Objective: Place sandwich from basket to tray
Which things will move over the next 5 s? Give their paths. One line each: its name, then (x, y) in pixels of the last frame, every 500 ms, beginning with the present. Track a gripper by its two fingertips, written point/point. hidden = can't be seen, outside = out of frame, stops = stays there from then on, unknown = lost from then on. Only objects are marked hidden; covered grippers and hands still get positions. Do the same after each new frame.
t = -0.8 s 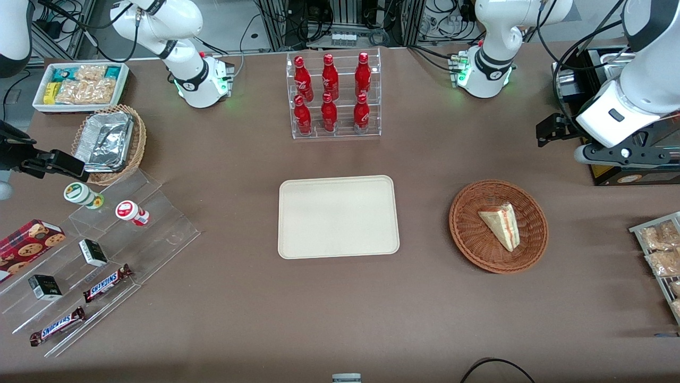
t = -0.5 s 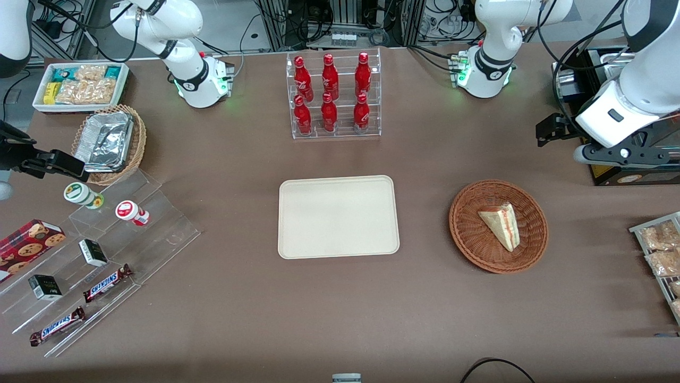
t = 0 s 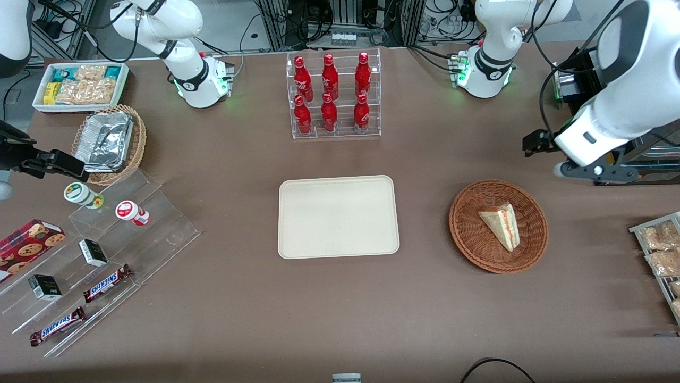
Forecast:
triangular sandwich: (501, 226) (501, 226) (501, 226) (501, 226) (501, 226) (501, 226) (501, 226) (501, 226) (502, 226) (497, 222) (458, 216)
gripper: (528, 154)/(569, 157) (510, 178)/(546, 181) (498, 191)/(532, 194) (496, 198)/(528, 199) (500, 206)/(528, 196) (497, 216)/(519, 200) (492, 219)/(514, 203) (492, 224)/(514, 208) (496, 220)/(507, 212) (502, 213)/(508, 210) (463, 206)/(468, 205)

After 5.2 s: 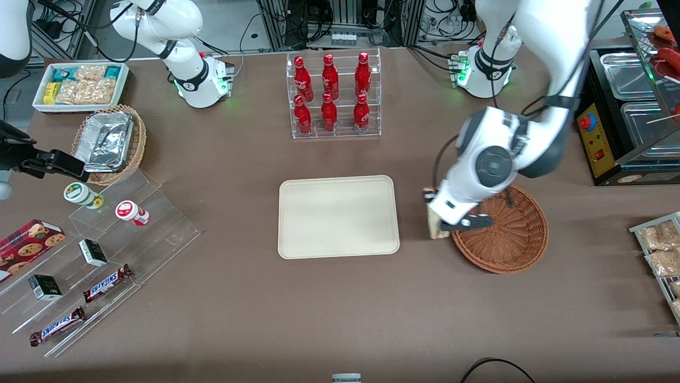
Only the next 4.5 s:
triangular sandwich: (438, 215) (384, 210) (354, 209) (343, 210) stops
gripper: (440, 201)/(445, 200) (380, 196)/(384, 196) (346, 199)/(350, 198) (342, 198)/(346, 197) (341, 203)/(346, 202) (332, 206)/(353, 201) (326, 201)/(355, 195) (347, 193)/(380, 191) (392, 202)/(428, 200) (458, 190)/(496, 193)

